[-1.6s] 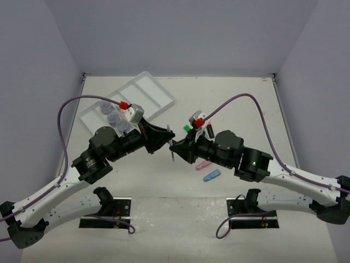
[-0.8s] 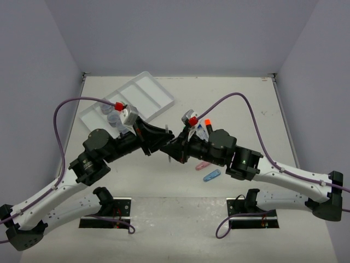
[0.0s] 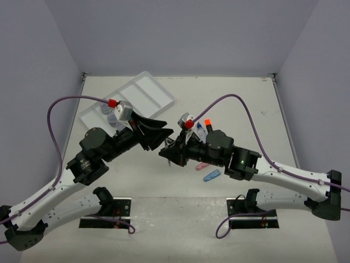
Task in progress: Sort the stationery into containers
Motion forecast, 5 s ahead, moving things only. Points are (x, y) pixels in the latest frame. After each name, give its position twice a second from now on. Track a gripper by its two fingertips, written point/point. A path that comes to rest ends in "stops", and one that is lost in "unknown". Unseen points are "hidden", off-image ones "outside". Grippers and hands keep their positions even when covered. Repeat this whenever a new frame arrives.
thin grey pen: (167, 147) (166, 144) (164, 141) (164, 138) (168, 136) (170, 135) (168, 134) (150, 118) (130, 110) (132, 108) (133, 107)
robot's left gripper: (167, 122)/(172, 129) (173, 126)/(173, 127) (170, 120)/(170, 121) (167, 117)/(167, 117) (164, 126)/(169, 130) (167, 127)/(172, 130) (175, 126)/(175, 127) (137, 100)/(138, 100) (122, 102)/(123, 101) (120, 107)/(131, 97) (113, 100)/(130, 96)
robot's right gripper: (159, 152)/(160, 151) (161, 152)/(161, 151) (162, 143)/(163, 142) (159, 141)/(159, 140) (162, 138)/(162, 137) (161, 141)/(162, 140) (158, 151)/(165, 137) (196, 137)/(215, 130) (198, 141)/(217, 134) (194, 143)/(210, 137) (189, 134)/(198, 130)

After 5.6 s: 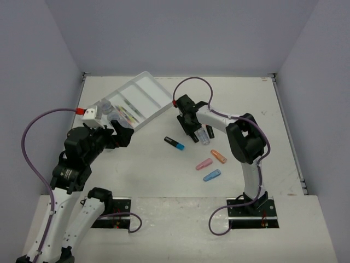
green-capped black highlighter: (191, 134) (188, 144) (167, 144) (162, 143) (155, 122) (136, 100) (144, 102) (147, 104) stops
blue-capped black highlighter: (174, 144) (174, 144) (174, 144) (174, 144) (174, 144) (174, 144) (174, 144) (173, 144) (171, 143) (168, 140) (167, 139)
robot's left gripper: (114, 130)/(133, 130) (127, 133)/(142, 134) (142, 128)/(151, 128) (158, 131)/(161, 132) (159, 120)/(161, 120) (131, 93)/(133, 92) (129, 103)/(142, 95) (113, 106)/(129, 98) (124, 130)/(140, 125) (157, 138)/(168, 135) (164, 133)/(168, 132)
robot's right gripper: (189, 134)/(194, 131) (186, 143)/(189, 141) (161, 142)/(164, 139) (159, 145)/(161, 142) (159, 140)/(174, 129) (186, 134)/(204, 127) (175, 147)/(190, 138) (172, 150)/(179, 144) (173, 148)/(176, 145) (168, 146)/(172, 143) (167, 145)/(172, 143)

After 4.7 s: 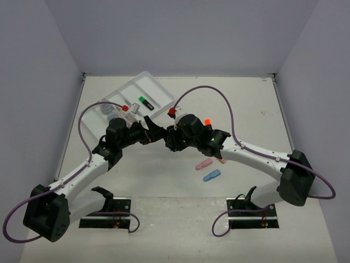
blue-capped black highlighter: (167, 140) (167, 139) (147, 108) (140, 107) stops
orange-capped black highlighter: (209, 129) (209, 129) hidden (209, 129) (209, 129) (209, 129) (210, 129) (210, 129) (209, 129) (212, 120) (176, 132)
robot's left gripper: (160, 135)/(169, 132) (167, 132)/(168, 132) (145, 102)/(146, 102) (132, 102)/(137, 98) (128, 94)/(140, 83) (127, 114)/(141, 111) (129, 123)/(143, 121) (127, 123)/(142, 122) (124, 120)/(140, 121) (130, 119)/(144, 120) (155, 119)/(164, 120)
robot's right gripper: (167, 144)/(171, 142) (167, 144)/(171, 142) (180, 137)/(198, 134) (194, 138)/(213, 135) (206, 129)/(215, 129) (207, 129)/(214, 129) (208, 130)/(215, 130) (208, 130)/(213, 130) (208, 129)/(212, 128) (211, 123)/(216, 122) (170, 134)/(174, 131)

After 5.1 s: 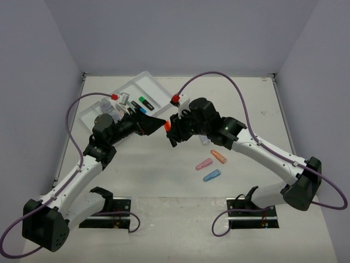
orange-capped black highlighter: (171, 134) (169, 130) (159, 118) (142, 100) (145, 105) stops
clear glue bottle with blue cap: (203, 133) (203, 133) (203, 133) (203, 133) (203, 133) (199, 127) (184, 105) (170, 81) (162, 85) (156, 88) hidden
robot's left gripper: (157, 120)/(165, 121) (163, 121)/(167, 122) (160, 104)/(161, 103) (139, 94)/(140, 93) (135, 100)/(145, 92) (111, 83)/(126, 78) (104, 117)/(124, 117) (105, 132)/(124, 132) (107, 134)/(126, 135) (111, 134)/(130, 135) (111, 131)/(130, 132)
robot's right gripper: (168, 134)/(172, 131) (163, 130)/(167, 127) (162, 133)/(178, 123) (190, 136)/(208, 131) (198, 135)/(211, 134) (199, 133)/(206, 131) (199, 134)/(205, 133) (166, 83)/(171, 80) (161, 87)/(165, 84) (155, 95)/(159, 91) (156, 96)/(166, 85)

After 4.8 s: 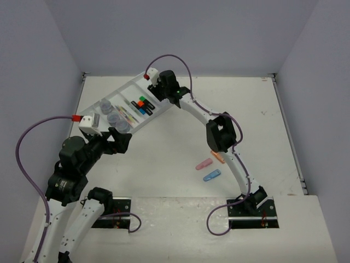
small orange cutter: (219, 156) (219, 156) (219, 156) (219, 156) (219, 156) (196, 149) (174, 142) (161, 142) (142, 125) (119, 121) (102, 127)
robot's left gripper: (112, 132)/(131, 134) (109, 131)/(128, 130) (107, 131)/(127, 130) (108, 131)/(128, 130) (108, 131)/(128, 131) (111, 131)/(130, 131) (147, 132)/(159, 133) (159, 130)/(164, 132) (156, 122)/(157, 122) (100, 113)/(102, 111) (92, 126)/(98, 121)
robot's right gripper: (156, 95)/(162, 88) (158, 94)/(170, 82) (214, 133)/(228, 128) (218, 152)/(228, 147) (219, 159)/(228, 155) (219, 153)/(223, 152) (177, 140)/(180, 137) (157, 146)/(160, 143) (155, 145)/(171, 133) (198, 139)/(218, 134) (204, 140)/(223, 136)

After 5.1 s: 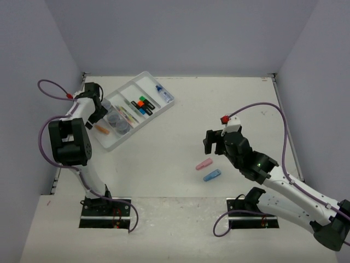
small pink cutter: (204, 164) (204, 164) (204, 164) (204, 164) (204, 164) (202, 163) (199, 161) (177, 149) (160, 140) (160, 137) (114, 121)
robot's left gripper: (90, 128)/(99, 119) (82, 111)/(97, 96) (93, 135)/(110, 126) (93, 134)/(111, 126) (99, 133)/(117, 127) (99, 133)/(117, 127) (99, 134)/(117, 127) (129, 134)/(141, 132) (155, 136)/(158, 140) (164, 137)/(164, 137) (110, 108)/(111, 107)
robot's right gripper: (204, 140)/(223, 136) (203, 153)/(222, 149) (209, 153)/(227, 160) (202, 151)/(219, 162) (195, 160)/(207, 168) (199, 158)/(207, 166) (199, 159)/(202, 162) (169, 150)/(173, 148) (159, 145)/(162, 142) (160, 144)/(163, 140) (184, 150)/(202, 144)

